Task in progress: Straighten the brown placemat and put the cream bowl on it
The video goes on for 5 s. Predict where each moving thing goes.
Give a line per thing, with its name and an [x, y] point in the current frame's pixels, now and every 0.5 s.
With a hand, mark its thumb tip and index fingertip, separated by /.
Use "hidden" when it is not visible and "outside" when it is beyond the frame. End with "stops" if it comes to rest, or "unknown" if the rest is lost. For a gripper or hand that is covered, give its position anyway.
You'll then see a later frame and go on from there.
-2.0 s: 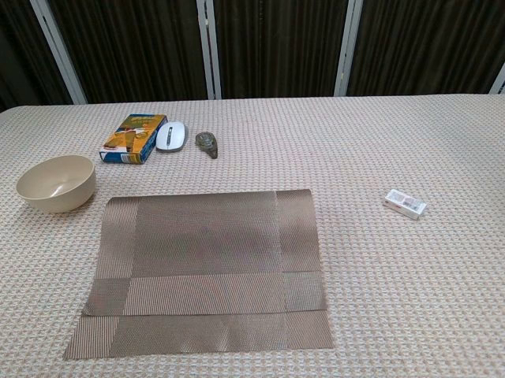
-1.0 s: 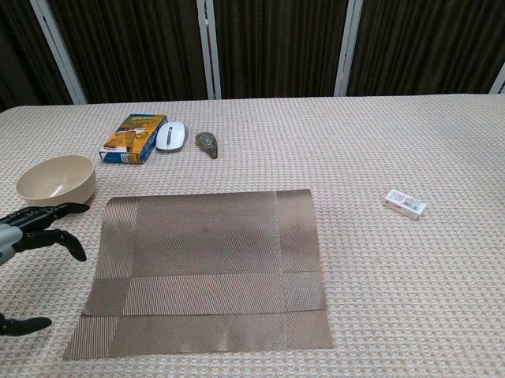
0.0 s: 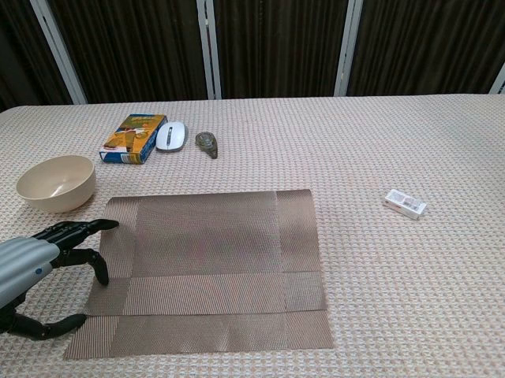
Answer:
brown placemat: [207, 270] [208, 269] [209, 267] [212, 264] [209, 257] [209, 241] [207, 232] [207, 237] stops
left robot hand: [84, 317]/[105, 283] [90, 311]/[107, 287] [95, 298]/[108, 287] [107, 280]/[113, 275] [135, 197]/[138, 193] [135, 125]/[136, 118] [118, 120]/[118, 90] outside outside outside outside
right robot hand: outside outside outside outside outside outside outside outside [485, 277]/[398, 202] [384, 343]/[279, 266] [346, 350]/[244, 278]

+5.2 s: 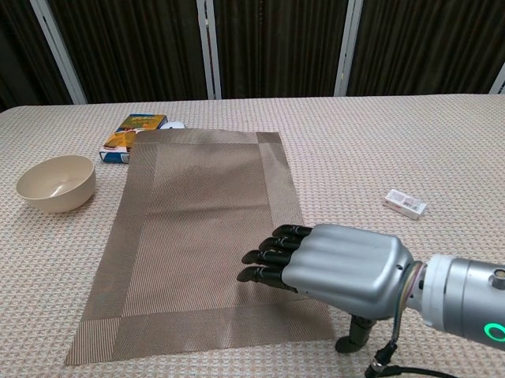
brown placemat: [207, 238] [206, 237] [203, 235] [202, 239] [232, 249] [299, 239] [336, 204] [329, 203] [324, 205] stops
left robot hand: outside outside outside outside outside outside outside outside outside [121, 230]/[155, 178] [158, 230]/[180, 197]
right robot hand: [337, 347]/[238, 278] [320, 339]/[228, 271] [288, 311]/[221, 258] [274, 299]/[243, 276] [323, 282]/[315, 281] [412, 220]/[401, 219] [418, 142]/[402, 140] [469, 95]/[430, 63] [503, 67]/[450, 16] outside outside

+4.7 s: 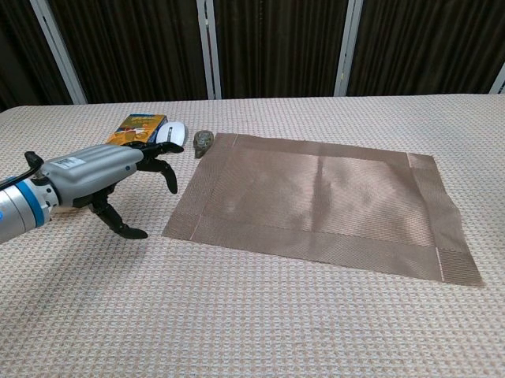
brown placemat: [324, 205] [324, 205] [324, 205] [324, 205] [324, 206] [325, 209] [306, 239] [273, 272] [254, 277] [246, 281] [245, 282]
left robot hand: [146, 235]/[174, 192] [164, 229]/[183, 202] [173, 231]/[189, 216] [180, 232]/[192, 224] [186, 230]/[190, 229] [188, 232]/[191, 229] [166, 287]/[172, 286] [107, 351]/[115, 353] [67, 332]/[76, 333] [12, 308]/[97, 236] [0, 212]/[45, 146]

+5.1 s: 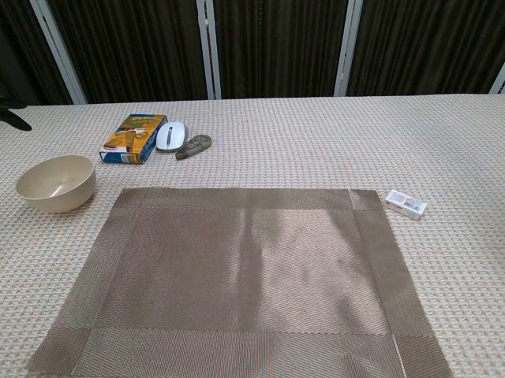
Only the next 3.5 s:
cream bowl: [57, 183] [57, 183] [60, 181] [80, 165] [197, 219] [219, 235] [224, 240] [225, 239]
left robot hand: [0, 189]/[30, 129] [25, 213]/[52, 170] [45, 209]/[49, 194] [65, 196]/[61, 182] [170, 252]/[171, 237] [192, 268]/[193, 254] [129, 236]/[176, 150] [50, 179]/[75, 68]

